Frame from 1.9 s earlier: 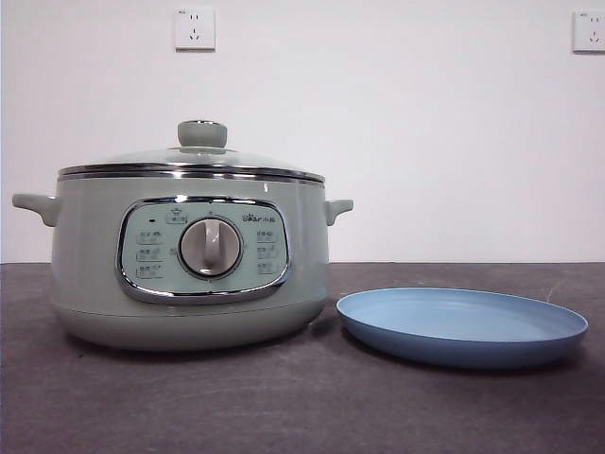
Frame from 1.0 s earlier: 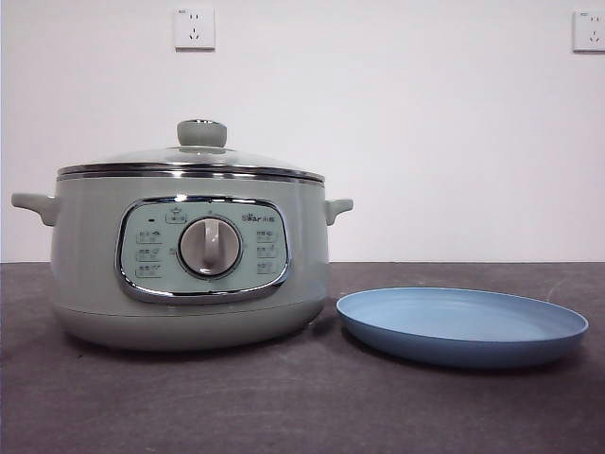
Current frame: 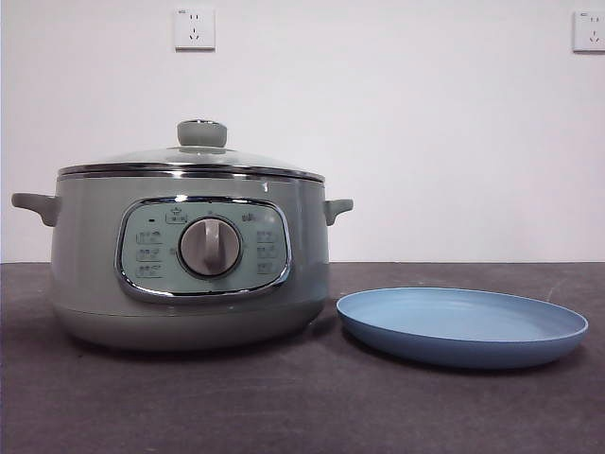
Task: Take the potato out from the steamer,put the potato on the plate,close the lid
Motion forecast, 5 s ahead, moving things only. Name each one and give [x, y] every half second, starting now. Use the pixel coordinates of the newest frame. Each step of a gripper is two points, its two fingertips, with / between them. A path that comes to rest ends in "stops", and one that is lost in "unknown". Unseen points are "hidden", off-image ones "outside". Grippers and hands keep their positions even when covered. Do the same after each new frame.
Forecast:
glass lid with knob: [193, 159] [193, 159] [193, 159] [193, 159] [193, 159] [193, 159] [193, 159] [193, 159] [179, 130] [172, 11] hidden
left gripper: outside outside outside [120, 7]/[176, 0] [170, 104]/[229, 78] [174, 133]/[229, 123] [180, 146]/[234, 143] [187, 146]/[234, 147] [174, 131]/[225, 132] outside outside

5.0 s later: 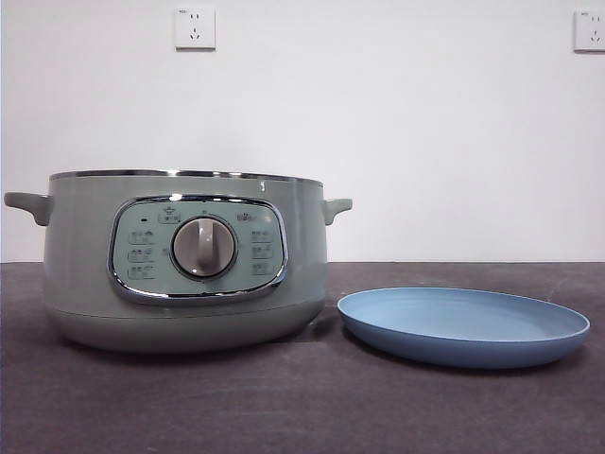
orange-brown potato: hidden hidden hidden hidden hidden [337, 4] [496, 15] [477, 156] [471, 306] stops
right gripper: outside [217, 0]/[269, 27] [188, 98]/[251, 126] [154, 201]/[217, 217] [175, 235]/[227, 238] [301, 22]/[346, 22] [464, 4]/[515, 0] [446, 159]/[500, 137] [437, 302]/[494, 290] [425, 233]/[501, 243] [452, 27]/[526, 53]

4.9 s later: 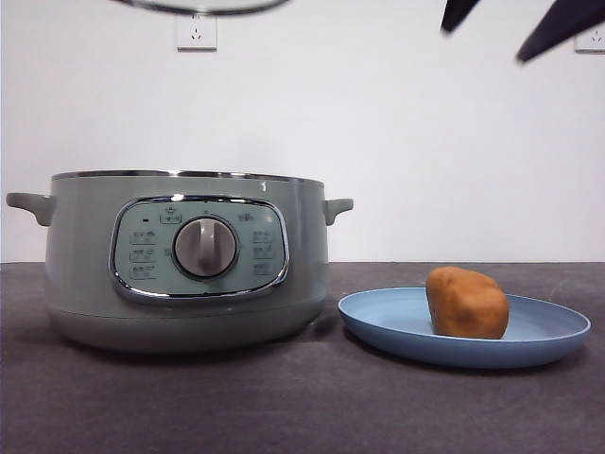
glass lid with knob: [192, 1] [193, 87] [197, 131] [193, 151] [190, 159] stops
left gripper: outside [186, 79]/[236, 83] [190, 106]/[240, 109] [187, 133]/[236, 136] [184, 144]/[233, 147] [179, 100]/[230, 95] outside outside outside outside outside
right gripper: [445, 32]/[520, 61] [477, 6]/[549, 25] [484, 0]/[555, 17] [484, 0]/[555, 17] [484, 0]/[555, 18] [482, 0]/[554, 16] outside outside outside outside outside

